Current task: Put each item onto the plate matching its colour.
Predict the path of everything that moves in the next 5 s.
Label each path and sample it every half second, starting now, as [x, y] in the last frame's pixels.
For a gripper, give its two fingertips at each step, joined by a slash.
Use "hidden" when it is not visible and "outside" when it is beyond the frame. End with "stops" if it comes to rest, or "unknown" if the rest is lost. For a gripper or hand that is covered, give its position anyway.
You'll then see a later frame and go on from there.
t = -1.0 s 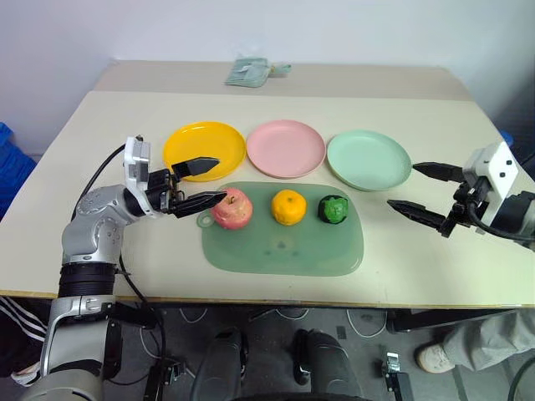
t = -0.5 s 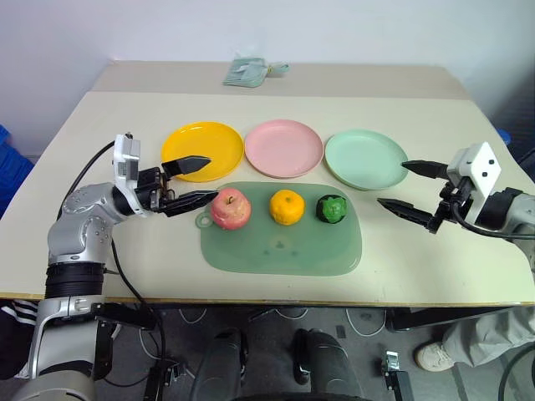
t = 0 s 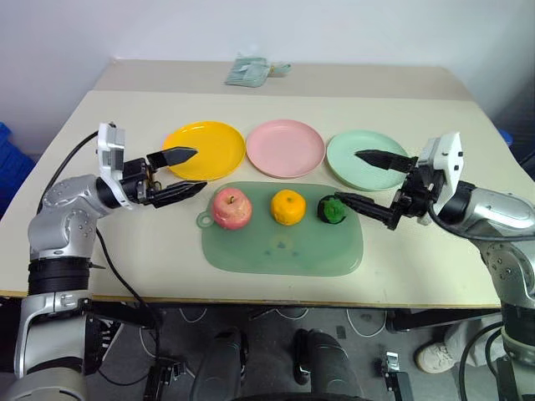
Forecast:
pink-red apple: [232, 208] [232, 208] [236, 193] [246, 155] [274, 138] [294, 154] [283, 156] stops
yellow-orange mandarin: [288, 207] [288, 207] [288, 207] [288, 207] [288, 207] [288, 207] [285, 206] [288, 207] [289, 203] [210, 143] [172, 143]
left gripper: [198, 150]/[207, 182] [219, 175]/[225, 204] [234, 170]/[243, 197] [241, 135]/[258, 155] [268, 122]/[291, 132] [267, 113]/[298, 124] [275, 160]/[279, 185] [290, 178]/[295, 211] [293, 185]/[298, 210] [201, 129]/[226, 140] [176, 129]/[199, 135]
right gripper: [354, 154]/[334, 194] [315, 181]/[300, 227] [325, 164]/[302, 205] [349, 129]/[316, 161] [359, 118]/[322, 144] [355, 118]/[318, 145] [324, 160]/[300, 198] [327, 168]/[304, 207] [329, 165]/[306, 205] [343, 129]/[312, 164] [330, 143]/[304, 179]

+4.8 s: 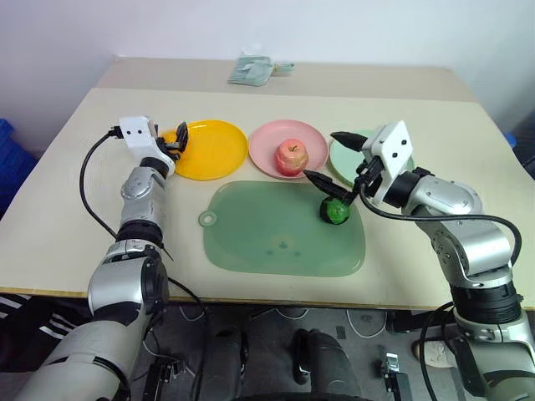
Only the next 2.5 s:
green-topped dark mangosteen: [334, 210] [327, 208] [325, 207] [327, 207] [346, 170] [374, 135]
left gripper: [157, 124]/[185, 121] [203, 137]/[219, 155] [225, 147]/[233, 175] [228, 149]/[234, 179] [227, 140]/[238, 169] [224, 126]/[241, 154]
right gripper: [330, 134]/[303, 170] [330, 157]/[306, 192] [328, 178]/[308, 210] [326, 189]/[311, 215] [346, 155]/[329, 174] [378, 122]/[356, 134]

